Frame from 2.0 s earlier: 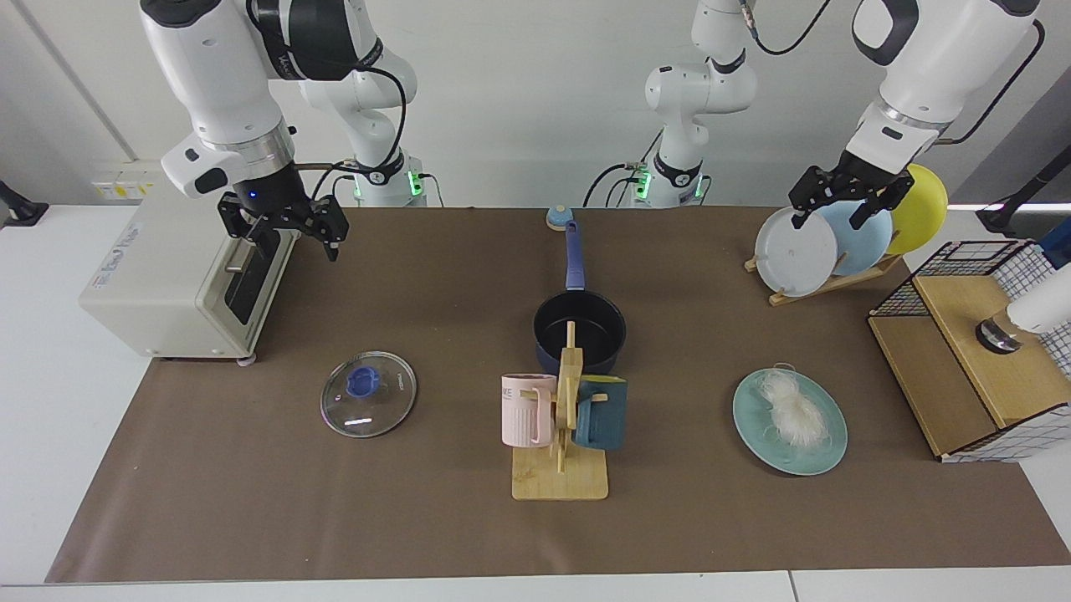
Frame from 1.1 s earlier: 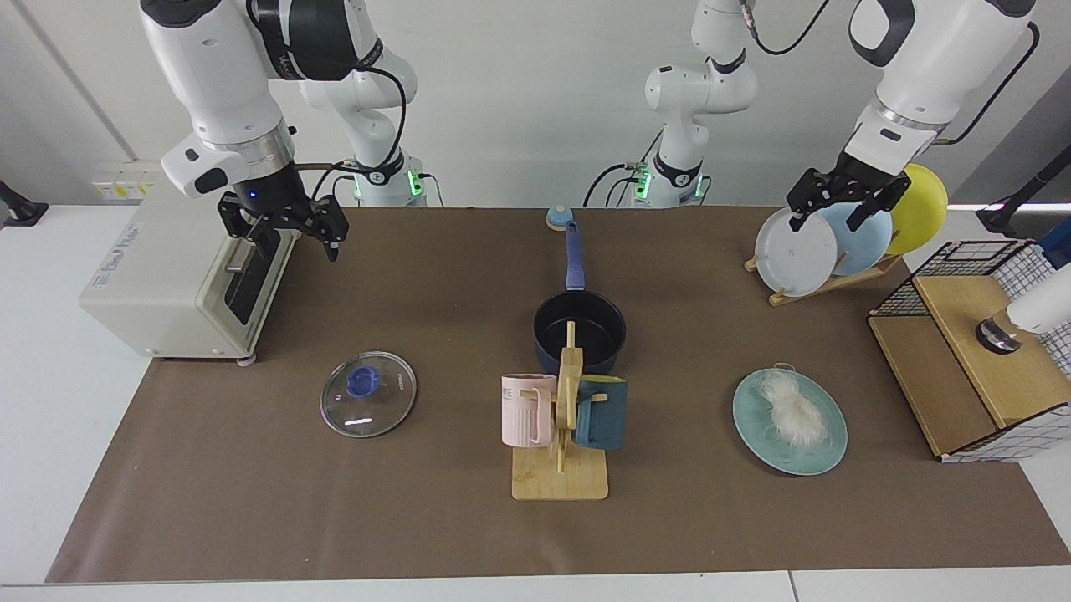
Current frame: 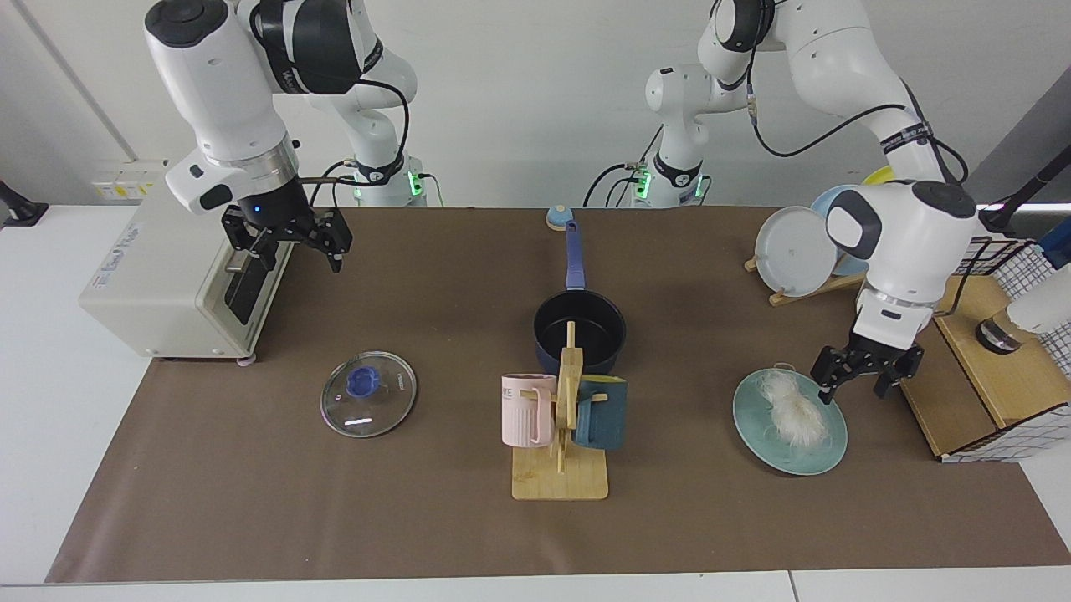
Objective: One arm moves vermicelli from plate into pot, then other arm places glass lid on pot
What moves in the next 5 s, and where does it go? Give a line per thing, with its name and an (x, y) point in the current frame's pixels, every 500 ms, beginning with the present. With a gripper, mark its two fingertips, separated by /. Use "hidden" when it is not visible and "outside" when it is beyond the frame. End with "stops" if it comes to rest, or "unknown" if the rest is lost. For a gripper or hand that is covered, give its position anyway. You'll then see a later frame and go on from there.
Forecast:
white vermicelli bundle: (793, 410) (793, 410) (793, 410) (796, 415) (797, 415) (751, 357) (646, 347) (598, 344) (590, 346) stops
glass lid with blue knob: (368, 393) (368, 393) (368, 393) (368, 393) (368, 393) (368, 393) (368, 393) (365, 387) (362, 340) (373, 299) (459, 275)
robot's left gripper: (827, 399)/(878, 394) (775, 422)/(821, 416) (774, 420)/(814, 408) (781, 421)/(802, 413) (791, 425)/(807, 420) (731, 357)/(748, 352) (601, 329)/(619, 327) (583, 335)/(600, 334) (574, 344)/(597, 342) (626, 327)/(673, 321) (722, 281)/(775, 277)
robot's right gripper: (277, 267)/(337, 268) (299, 341)/(357, 343) (328, 386)/(383, 387) (347, 389)/(396, 389) (342, 377)/(390, 376) (342, 383)/(390, 382) (351, 388)/(382, 387) (349, 383)/(381, 382) (341, 330)/(376, 328) (346, 284)/(382, 283) (441, 258)/(476, 258)

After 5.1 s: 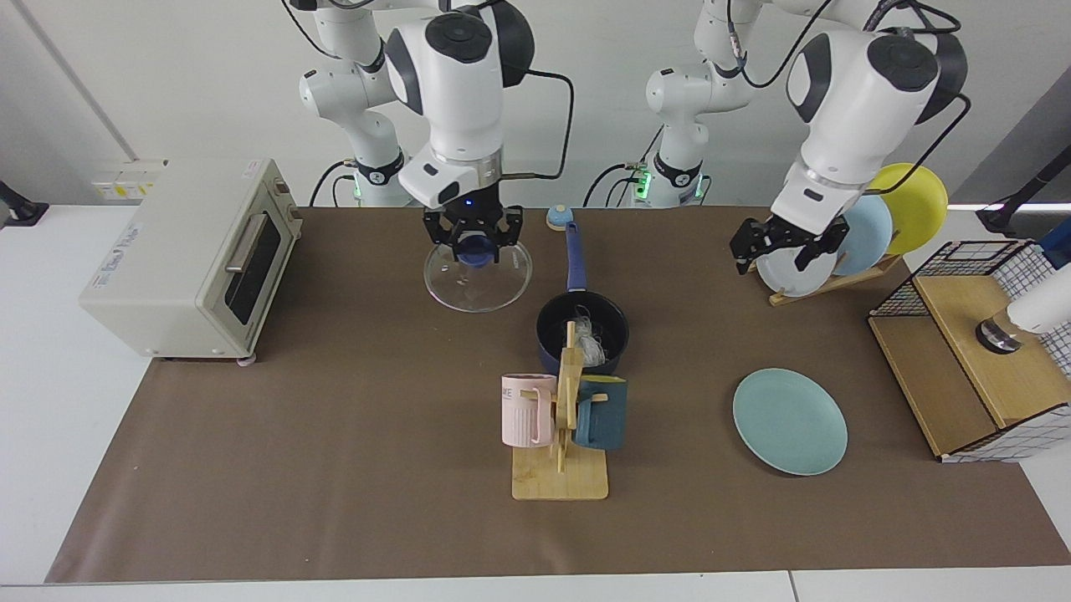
glass lid with blue knob: (477, 271) (556, 298) (579, 309) (581, 327) stops
robot's left gripper: (743, 270)/(797, 267) (777, 256)/(829, 256) stops
robot's right gripper: (460, 258)/(495, 259) (543, 286)/(575, 289) (567, 298)/(599, 300) (568, 316)/(599, 319) stops

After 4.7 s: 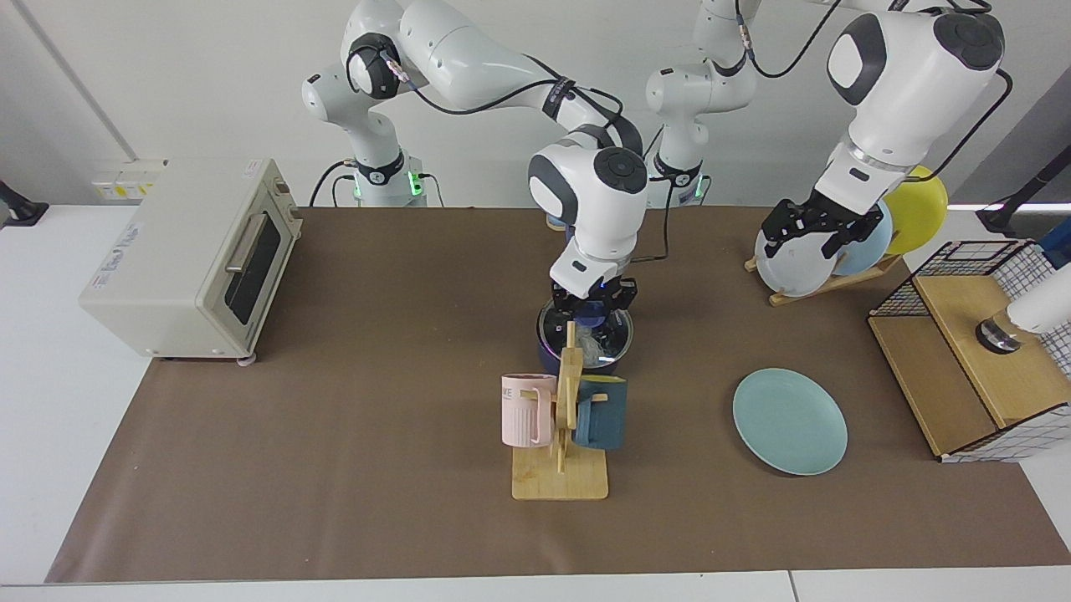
robot's right gripper: (572, 320)/(602, 319) (570, 320)/(600, 319) (562, 315)/(609, 313) (533, 288)/(585, 289) (377, 237)/(438, 241) (248, 234)/(309, 242) (232, 237)/(293, 244) (210, 242)/(272, 248) (222, 251)/(285, 256) (248, 261)/(307, 265) (250, 230)/(308, 234)

